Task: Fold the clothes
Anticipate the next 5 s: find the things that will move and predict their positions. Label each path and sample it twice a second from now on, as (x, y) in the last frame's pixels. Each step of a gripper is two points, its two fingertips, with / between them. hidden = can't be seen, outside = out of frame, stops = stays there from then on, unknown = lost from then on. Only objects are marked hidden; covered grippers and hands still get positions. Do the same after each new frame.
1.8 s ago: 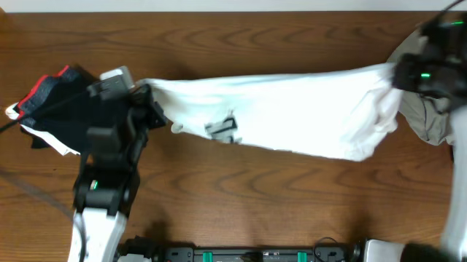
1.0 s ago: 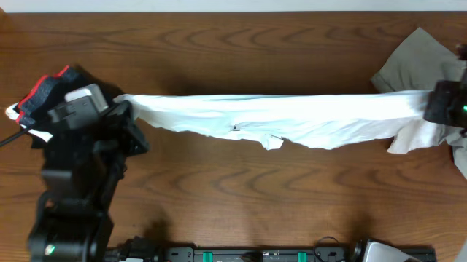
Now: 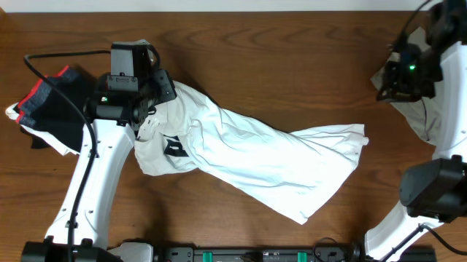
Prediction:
white t-shirt with black print: (248, 150) (248, 150) (248, 150) (248, 150) (248, 150) (248, 150) (248, 150) (248, 150) (244, 147) (238, 133) (253, 130)
robot's left gripper: (161, 82)/(162, 82) (161, 85)/(161, 85) (161, 85)/(161, 85) (161, 85)/(161, 85) (161, 85)/(161, 85) (161, 85)/(161, 85) (161, 85)/(161, 85) (161, 85)/(161, 85) (160, 88)/(161, 87) (141, 80)/(142, 80) (99, 94)/(100, 94)
robot's right gripper: (375, 99)/(381, 100) (323, 112)/(332, 110) (279, 167)/(292, 162) (274, 213)/(290, 208) (276, 221)/(296, 216) (278, 222)/(298, 218) (278, 220)/(296, 216) (289, 216)/(289, 216) (293, 212)/(293, 212) (337, 122)/(337, 122) (441, 106)/(441, 106)

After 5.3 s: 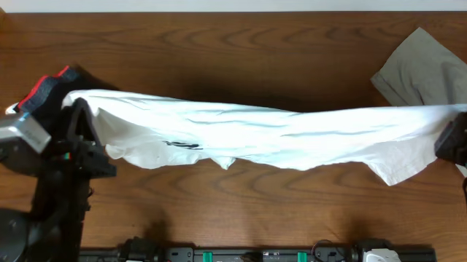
white t-shirt with black print: (266, 134) (259, 138) (269, 82) (288, 15) (270, 80) (262, 106) (262, 107) (261, 108) (260, 99) (259, 95) (259, 95)
robot's left gripper: (82, 96)/(83, 95) (113, 62)/(115, 61) outside outside (163, 112)/(164, 112) (165, 151)/(166, 151) (164, 163)/(165, 163) (157, 141)/(157, 141) (153, 119)/(153, 119) (155, 110)/(156, 110) (159, 102)/(159, 101)
robot's right gripper: outside (425, 78)/(425, 78) (383, 20)/(383, 20) (455, 14)/(455, 14) (390, 116)/(390, 116) (378, 157)/(378, 157) (376, 175)/(376, 175) (392, 162)/(392, 162) (393, 143)/(393, 143) (390, 128)/(390, 128) (384, 127)/(384, 127)

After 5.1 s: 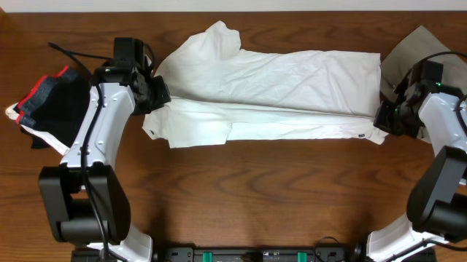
robot's left gripper: (159, 100)/(160, 100) (147, 116)/(173, 107) (148, 128)/(174, 119) (148, 128)/(174, 119) (148, 128)/(174, 119) (148, 128)/(174, 119) (148, 128)/(174, 119) (148, 128)/(174, 119) (148, 128)/(174, 119) (148, 128)/(174, 118) (155, 113)/(176, 105)
robot's right gripper: (382, 127)/(382, 127) (377, 122)/(384, 124) (381, 126)/(388, 129) (376, 131)/(383, 133) (375, 124)/(386, 128) (372, 128)/(380, 131) (376, 131)/(376, 131) (400, 112)/(400, 112) (392, 125)/(392, 125) (389, 130)/(389, 130) (388, 131)/(388, 131)

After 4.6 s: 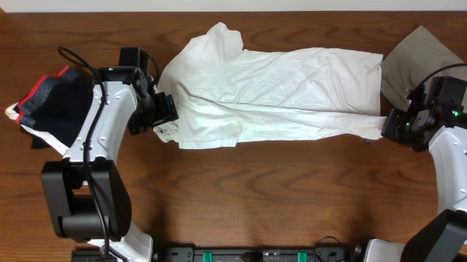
robot's left gripper: (149, 127)/(174, 118) (157, 109)/(177, 102) (175, 95)/(192, 90) (187, 95)/(190, 94) (179, 97)/(179, 97) (175, 97)/(176, 97) (175, 98)/(176, 97) (175, 98)/(176, 98) (175, 98)/(176, 98) (175, 100)/(176, 100) (175, 107)/(176, 107)
robot's right gripper: (389, 130)/(389, 130) (388, 131)/(388, 131) (388, 131)/(388, 131) (388, 131)/(388, 131) (396, 122)/(396, 122) (398, 124)/(398, 124) (394, 133)/(395, 134) (391, 141)/(391, 141) (381, 155)/(383, 156) (385, 161)/(393, 166) (353, 176)/(359, 179)

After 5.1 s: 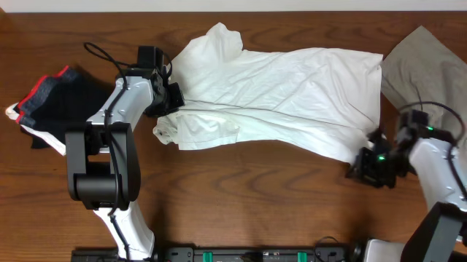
robot's right gripper: (345, 175)/(352, 178) (346, 167)/(353, 169) (348, 174)/(361, 178) (357, 167)/(374, 172) (359, 165)/(376, 169) (367, 166)/(367, 166) (367, 165)/(367, 165) (380, 137)/(380, 137) (375, 117)/(376, 117) (368, 112)/(369, 112) (381, 116)/(390, 120)

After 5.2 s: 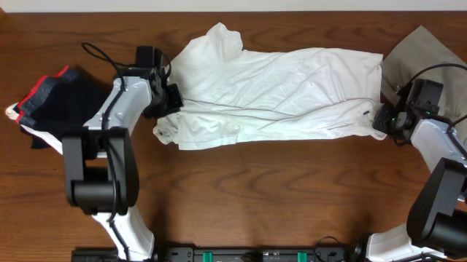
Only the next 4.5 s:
robot's left gripper: (170, 109)/(177, 107) (168, 101)/(174, 99) (167, 102)/(175, 99) (167, 102)/(175, 99) (167, 102)/(175, 99) (167, 102)/(175, 99) (167, 102)/(175, 99) (167, 104)/(175, 101) (176, 102)/(184, 99) (176, 100)/(186, 97)
robot's right gripper: (376, 118)/(386, 123) (375, 116)/(384, 118) (373, 113)/(389, 116) (377, 106)/(395, 109) (363, 114)/(378, 114) (374, 118)/(375, 118) (385, 108)/(388, 109) (398, 95)/(400, 95) (397, 97)/(399, 97) (396, 99)/(398, 99)

